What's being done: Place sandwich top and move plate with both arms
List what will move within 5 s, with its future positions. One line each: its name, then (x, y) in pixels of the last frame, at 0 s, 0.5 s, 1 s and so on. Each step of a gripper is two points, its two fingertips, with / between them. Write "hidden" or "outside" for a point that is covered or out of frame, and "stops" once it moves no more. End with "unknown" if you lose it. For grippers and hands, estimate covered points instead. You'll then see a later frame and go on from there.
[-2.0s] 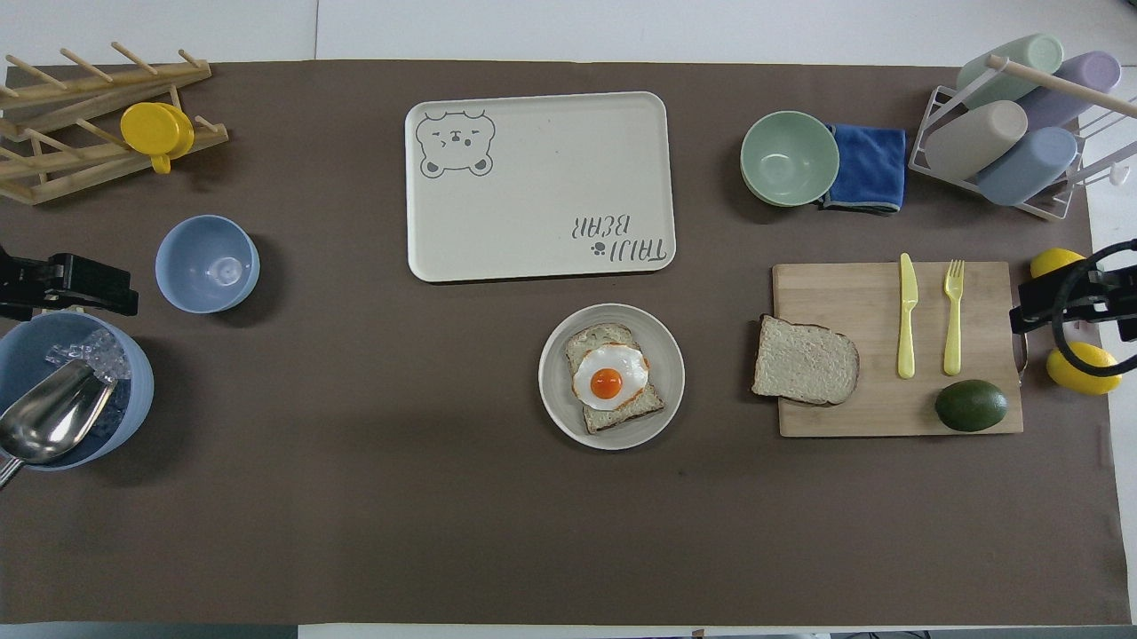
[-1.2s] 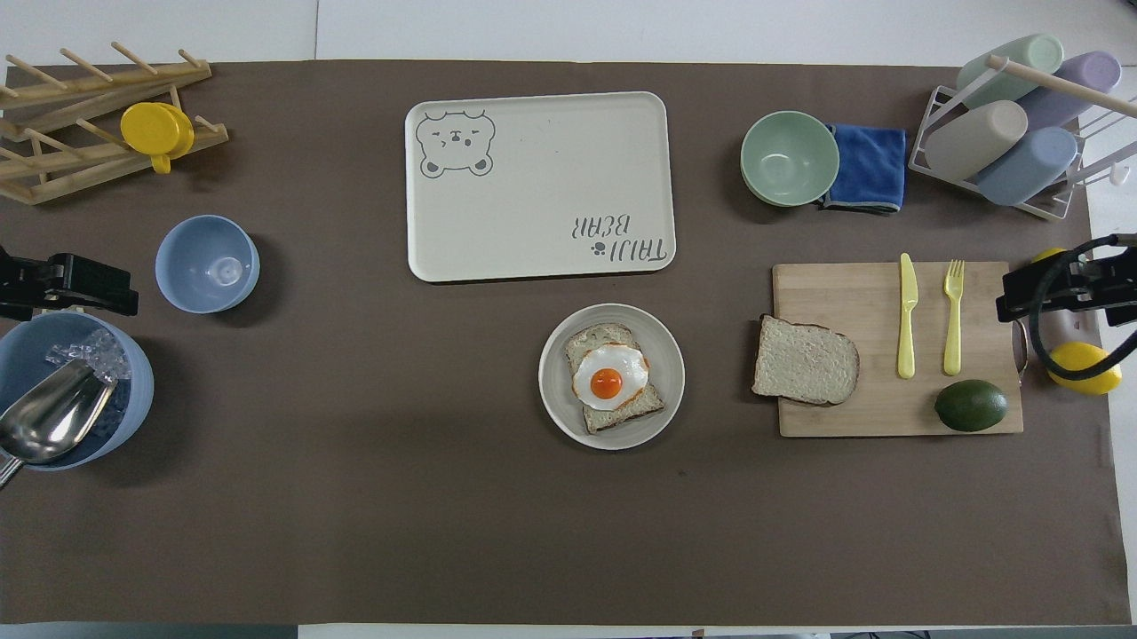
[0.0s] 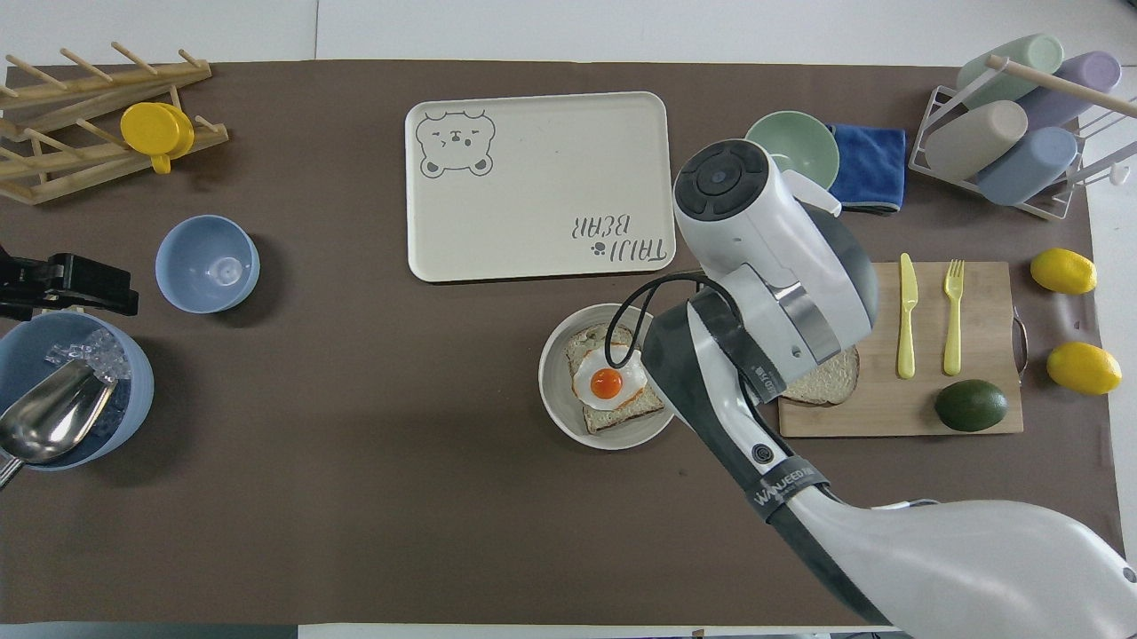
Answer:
plain bread slice: (805, 360) (805, 360) hidden hidden hidden hidden hidden (647, 343) (623, 353) (621, 366) (620, 378)
robot's right gripper: (789, 323)/(721, 326) (796, 337)/(738, 339) (794, 348)/(740, 350) (795, 358)/(746, 360) (794, 365)/(753, 366) (775, 367)/(766, 367) (747, 357)/(740, 357) (653, 352)/(646, 353) (610, 363)/(603, 364) (599, 380)/(593, 381) (587, 394)/(581, 395)

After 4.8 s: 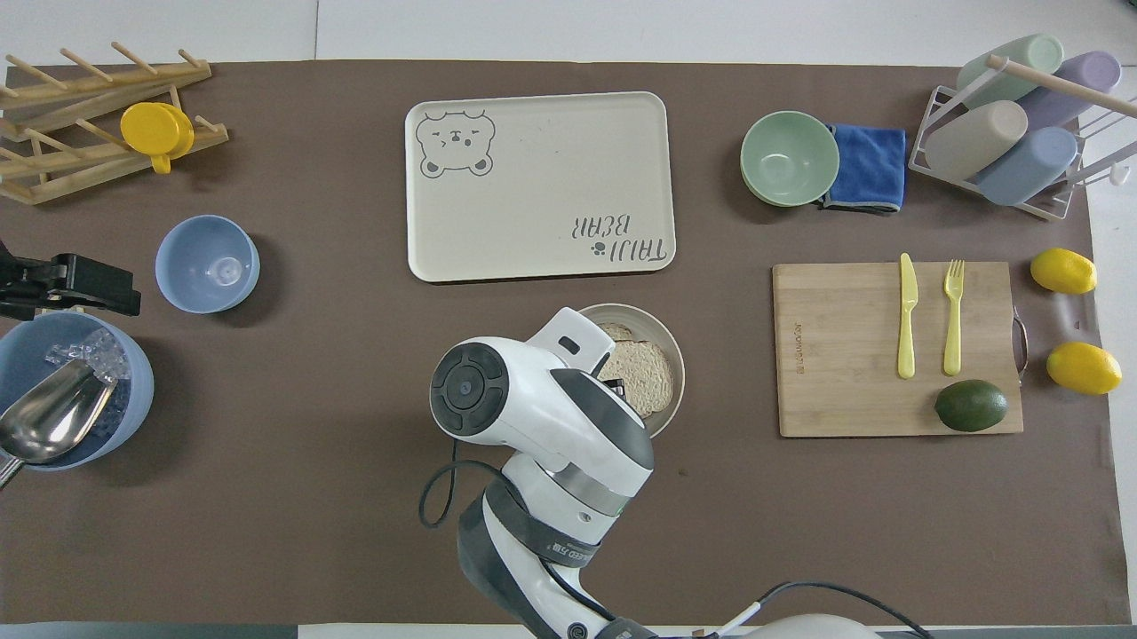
plain bread slice: (622, 378) (617, 378) (616, 378) (616, 378) (616, 378) (616, 378) (616, 378) (616, 378) (616, 378) (613, 377) (606, 347)
round white plate: (611, 376) (611, 376) (611, 376) (611, 376) (611, 376) (611, 376) (611, 376) (611, 376) (611, 376) (607, 375) (601, 348)
sandwich base bread slice: (613, 378) (613, 378) (613, 378) (613, 378) (613, 378) (613, 378) (613, 378) (613, 378) (613, 378) (609, 377) (602, 349)
robot's left gripper: (127, 302)/(27, 308) (125, 301)/(25, 308) (124, 302)/(24, 309) (179, 298)/(90, 314) (377, 325)/(307, 336) (519, 359)/(458, 365) (550, 375)/(491, 382) (556, 380)/(507, 388) (554, 382)/(525, 388) (544, 384)/(542, 385) (541, 373)/(539, 373)
robot's right gripper: (591, 397)/(585, 397) (581, 390)/(564, 392) (609, 348)/(550, 349) (851, 322)/(759, 308) (1047, 346)/(944, 335) (1046, 325)/(946, 320) (1064, 331)/(964, 327) (1077, 327)/(978, 322) (1097, 326)/(998, 319) (1096, 325)/(999, 318) (1105, 317)/(1007, 312)

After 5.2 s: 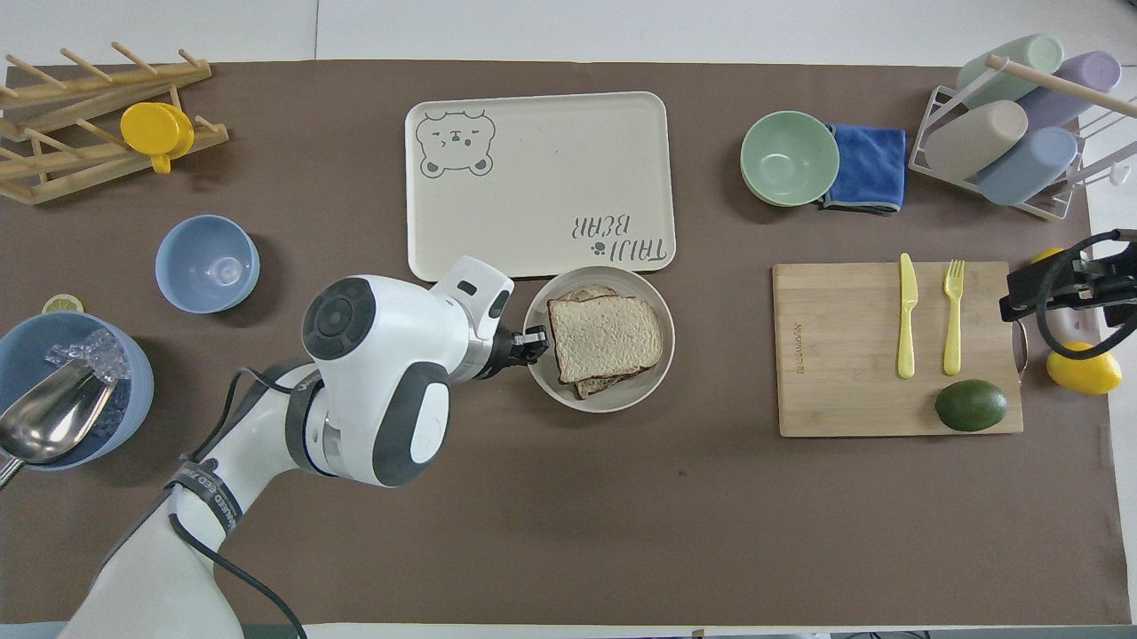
plain bread slice: (604, 337) (544, 210) (547, 172) stops
round white plate: (599, 339) (546, 216) (547, 180) stops
sandwich base bread slice: (600, 341) (547, 222) (551, 183) stops
robot's left gripper: (530, 347)/(529, 348) (468, 239)/(467, 240) (482, 201)/(480, 202) (478, 199)/(476, 200) (480, 198)/(471, 203) (452, 162)/(403, 193) (346, 165)/(283, 197) (298, 173)/(227, 205) (158, 231)/(68, 254) (117, 330)/(19, 340) (126, 295)/(30, 304)
robot's right gripper: (1106, 314)/(1007, 309) (1108, 311)/(1009, 306) (1105, 310)/(1007, 306) (1105, 310)/(1007, 306) (1108, 306)/(1009, 302) (1112, 307)/(1013, 302) outside/(1053, 308) outside/(1056, 316) stops

